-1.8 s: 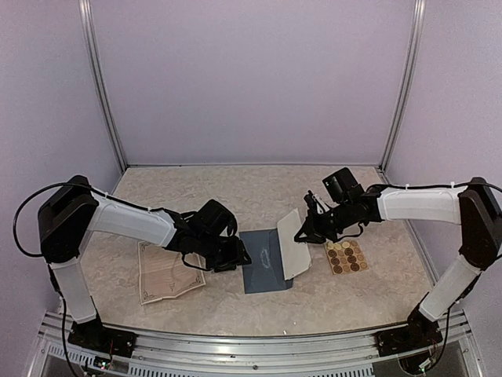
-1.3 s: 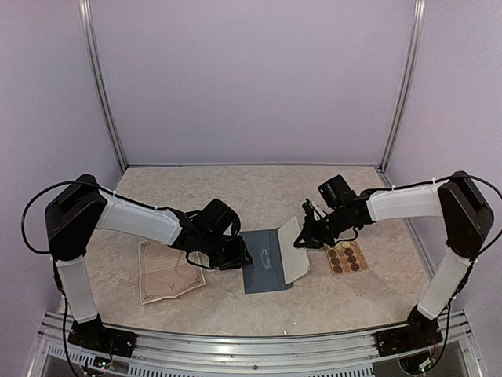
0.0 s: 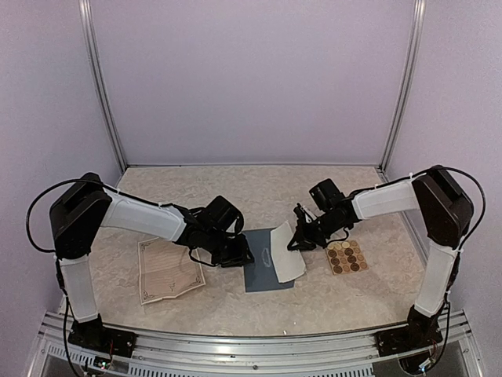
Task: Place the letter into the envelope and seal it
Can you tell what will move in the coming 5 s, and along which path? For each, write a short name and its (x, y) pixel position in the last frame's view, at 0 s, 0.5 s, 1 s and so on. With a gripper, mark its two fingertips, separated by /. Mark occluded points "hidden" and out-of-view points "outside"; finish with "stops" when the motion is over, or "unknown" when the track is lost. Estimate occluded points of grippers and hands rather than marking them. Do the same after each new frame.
folded cream paper: (286, 253) (285, 247) (285, 249) (281, 251) (282, 252) (282, 253) (281, 254) (276, 254) (272, 255) (271, 256) (268, 258)
robot's left gripper: (243, 263)/(252, 260) (242, 262)/(252, 260) (243, 263)/(253, 260) (244, 262)/(254, 260) (244, 261)/(254, 258) (241, 259)/(252, 255) (242, 263)/(252, 260) (245, 263)/(252, 261) (247, 264)/(254, 262) (248, 265)/(255, 263) (254, 265)/(261, 263)
robot's right gripper: (289, 247)/(290, 248) (289, 241)/(289, 241) (285, 242)/(285, 242) (280, 244)/(280, 244) (280, 243)/(288, 245) (287, 243)/(299, 244) (287, 254)/(297, 254) (281, 256)/(288, 256) (274, 257)/(281, 257) (272, 257)/(280, 258) (269, 259)/(278, 260)

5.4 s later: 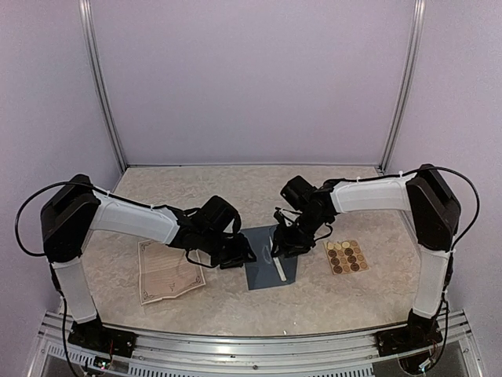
robot's left gripper: (243, 264)/(255, 260) (242, 271)/(253, 267) (245, 274)/(256, 270) (246, 274)/(255, 270) (248, 274)/(257, 271) (244, 271)/(255, 268) (240, 256)/(251, 251) (243, 259)/(254, 255) (245, 259)/(257, 254) (237, 252)/(250, 247) (179, 247)/(201, 236)
robot's right gripper: (272, 256)/(285, 256) (277, 260)/(287, 261) (277, 266)/(286, 266) (276, 269)/(281, 269) (274, 270)/(278, 270) (273, 266)/(282, 266) (271, 250)/(281, 251) (268, 254)/(278, 254) (266, 253)/(275, 254) (267, 249)/(279, 250) (260, 229)/(277, 232)

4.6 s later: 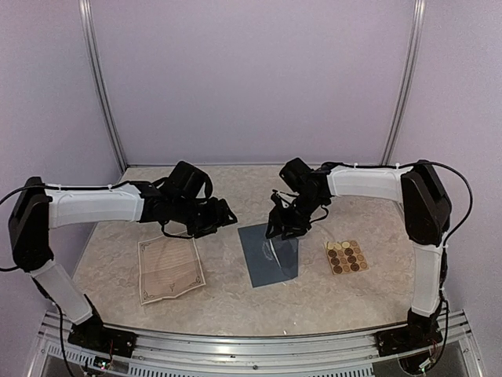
lined letter with ornate border: (169, 268) (169, 268) (174, 268) (199, 266) (210, 265) (210, 265) (211, 264) (215, 257) (231, 219) (247, 169) (248, 159)
robot's left gripper: (217, 230)/(236, 221) (165, 264)/(187, 251) (173, 272)/(194, 259) (205, 269)/(225, 254) (207, 249)/(227, 232) (179, 259)/(199, 243) (178, 266)/(198, 252) (180, 267)/(200, 253) (161, 237)/(179, 218) (165, 241)/(183, 222) (208, 222)/(226, 205)
robot's right gripper: (268, 237)/(282, 238) (252, 232)/(269, 235) (241, 237)/(257, 241) (236, 244)/(251, 248) (239, 253)/(254, 256) (241, 257)/(257, 261) (240, 263)/(254, 267) (240, 268)/(240, 268) (252, 215)/(252, 215) (253, 167)/(253, 167) (277, 159)/(277, 159)

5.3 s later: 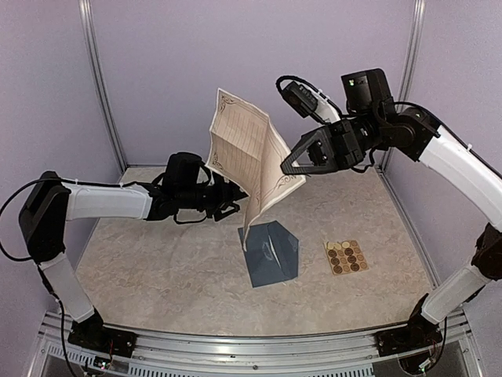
lined letter with ornate border: (253, 161) (229, 175) (254, 191) (253, 191) (250, 184) (245, 167) (244, 162) (245, 164) (241, 164) stops
robot's left gripper: (238, 207)/(254, 191) (229, 182)/(233, 166) (233, 182)/(232, 167) (235, 184)/(235, 173) (245, 186)/(247, 176) (232, 184)/(236, 166) (234, 188)/(234, 164) (217, 168)/(223, 147) (221, 159)/(221, 159) (209, 154)/(209, 154) (210, 153)/(210, 153)
robot's right gripper: (283, 168)/(283, 168) (280, 179)/(280, 179) (276, 185)/(276, 185) (273, 187)/(273, 187) (261, 175)/(261, 175) (265, 158)/(265, 158) (267, 151)/(267, 151) (266, 159)/(266, 159) (267, 157)/(267, 157) (271, 146)/(267, 157) (260, 156)/(263, 168)

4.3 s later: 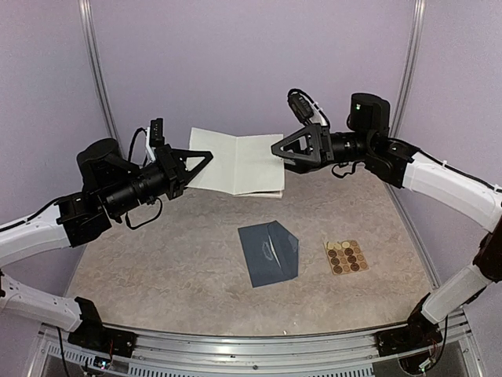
lined letter with ornate border: (237, 163) (237, 164) (238, 164) (246, 166) (250, 163) (245, 160) (244, 165) (254, 165) (263, 166) stops
robot's left gripper: (211, 155)/(211, 155) (210, 154)/(210, 154) (211, 154)/(211, 154) (196, 163)/(201, 152) (183, 177)/(191, 164) (222, 175)/(228, 164) (237, 166)/(240, 156) (233, 161)/(234, 149) (241, 163)/(242, 150) (250, 161)/(250, 157) (246, 157)/(246, 157)
robot's right gripper: (273, 149)/(267, 159) (264, 150)/(264, 162) (260, 158)/(260, 163) (265, 157)/(265, 157) (274, 152)/(274, 152) (269, 153)/(269, 153) (268, 157)/(268, 157) (267, 156)/(267, 156) (266, 159)/(266, 159) (266, 160)/(266, 160) (281, 140)/(276, 150)

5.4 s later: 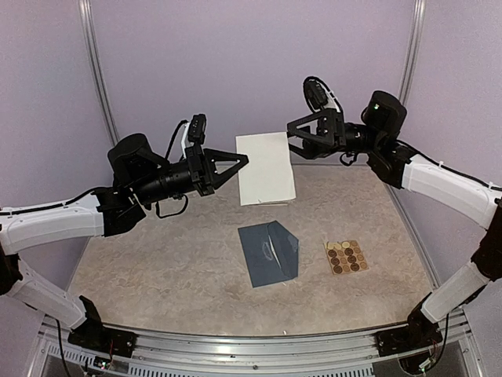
lined letter with ornate border: (265, 169) (265, 171) (264, 168) (259, 156) (260, 162) (283, 202) (291, 232) (291, 244) (287, 247) (283, 249) (278, 248)
robot's left gripper: (246, 159)/(246, 159) (247, 161)/(247, 161) (249, 164)/(249, 163) (241, 147)/(241, 147) (238, 159)/(242, 153) (234, 219)/(248, 208) (235, 257)/(249, 249) (241, 263)/(253, 257) (245, 261)/(255, 256) stops
robot's right gripper: (289, 127)/(278, 140) (278, 140)/(278, 141) (279, 141)/(275, 149) (271, 151)/(268, 158) (267, 156)/(267, 156) (291, 205)/(291, 205) (298, 233)/(298, 233) (298, 243)/(298, 243) (295, 246)/(295, 246) (289, 247)/(289, 247) (279, 247)/(279, 247)

